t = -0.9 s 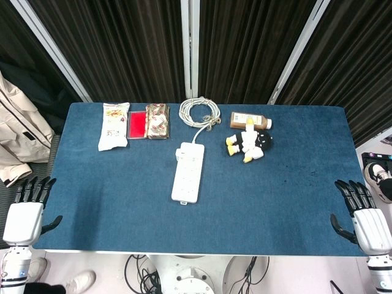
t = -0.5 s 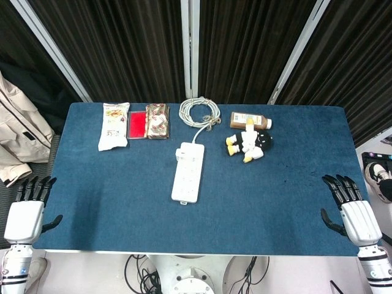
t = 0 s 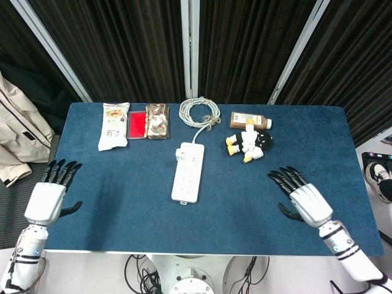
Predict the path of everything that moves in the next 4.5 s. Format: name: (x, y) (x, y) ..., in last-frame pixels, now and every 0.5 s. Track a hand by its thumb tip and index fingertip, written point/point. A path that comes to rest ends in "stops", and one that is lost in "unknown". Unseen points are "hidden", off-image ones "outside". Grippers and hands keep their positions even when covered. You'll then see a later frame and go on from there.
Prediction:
white charger plug: (183, 155) (183, 155) (183, 155) (183, 155) (182, 155) (181, 154) (178, 152) (173, 150) (164, 152) (164, 165)
left robot hand: (81, 203)/(81, 164) (139, 177)/(152, 143) (170, 166)/(184, 141) (179, 166)/(191, 147) (184, 163)/(191, 153) (184, 160)/(189, 153) (183, 159)/(187, 152) (179, 155)/(183, 148) (163, 159)/(169, 146) (139, 176)/(151, 144)
right robot hand: (279, 204)/(268, 175) (218, 207)/(198, 185) (202, 207)/(181, 186) (200, 206)/(180, 186) (198, 205)/(179, 186) (198, 205)/(178, 186) (198, 205)/(178, 186) (198, 206)/(178, 186) (206, 203)/(186, 183) (231, 191)/(213, 167)

